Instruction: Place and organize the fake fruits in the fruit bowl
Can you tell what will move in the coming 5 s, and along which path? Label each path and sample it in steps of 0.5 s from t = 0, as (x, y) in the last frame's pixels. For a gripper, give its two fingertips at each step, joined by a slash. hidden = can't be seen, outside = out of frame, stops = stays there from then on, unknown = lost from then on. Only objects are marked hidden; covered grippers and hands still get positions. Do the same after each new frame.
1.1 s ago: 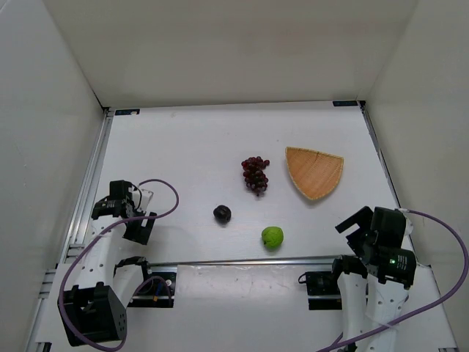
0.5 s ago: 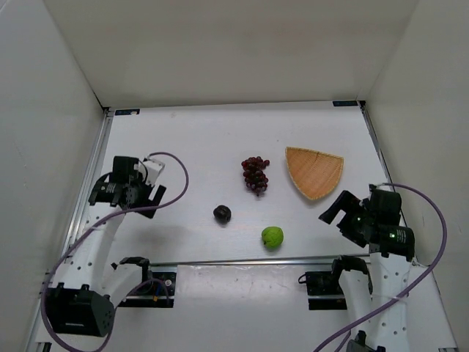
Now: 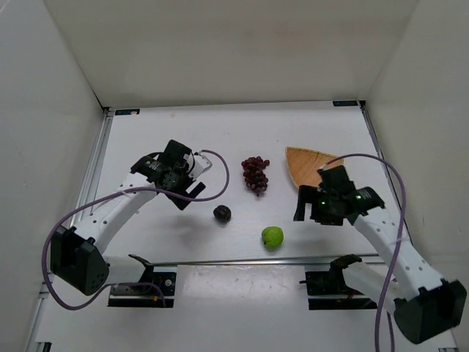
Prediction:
green round fruit: (273, 237) (273, 237) (281, 226) (313, 172) (318, 167) (316, 174) (320, 172) (319, 173) (320, 173) (320, 173) hidden
dark round fruit: (222, 214) (222, 214) (222, 214) (222, 214) (224, 212) (234, 199) hidden hidden (303, 171) hidden hidden
robot's left gripper: (168, 185)/(185, 203) (180, 187)/(194, 207) (189, 190)/(202, 210) (211, 200)/(220, 221) (219, 209)/(225, 222) (248, 176)/(254, 190) (300, 151)/(306, 164) (296, 158)/(304, 178) (219, 104)/(240, 121) (166, 151)/(187, 160) (166, 158)/(188, 168)
robot's right gripper: (295, 218)/(319, 221) (259, 235)/(282, 232) (267, 231)/(284, 230) (307, 172)/(324, 178) (304, 165)/(327, 173) (323, 164)/(346, 178) (339, 174)/(360, 193) (344, 175)/(366, 194) (287, 175)/(312, 177) (239, 171)/(260, 166) (253, 177)/(259, 176)

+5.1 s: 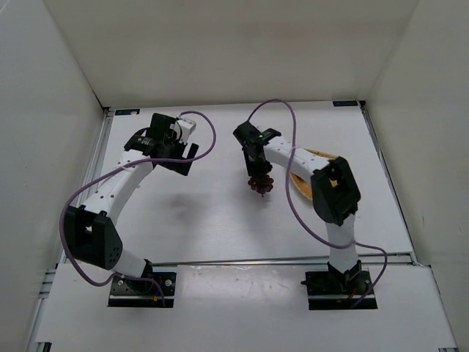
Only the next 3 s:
green round fruit: hidden (320, 173) (320, 171) (318, 165) hidden (316, 162) (316, 162)
bunch of red grapes: (259, 177) (310, 167) (323, 182) (318, 180) stops
robot's left gripper: (166, 160)/(188, 170) (167, 163)/(188, 172) (166, 167)/(188, 175) (167, 169)/(188, 177) (166, 170)/(188, 179) (139, 171)/(164, 177) (126, 183)/(152, 186)
robot's right gripper: (255, 174)/(263, 173) (315, 163)/(323, 166) (324, 174)/(331, 179) (317, 173)/(327, 180) (317, 165)/(338, 179) (336, 199)/(357, 218) (336, 209)/(356, 229)

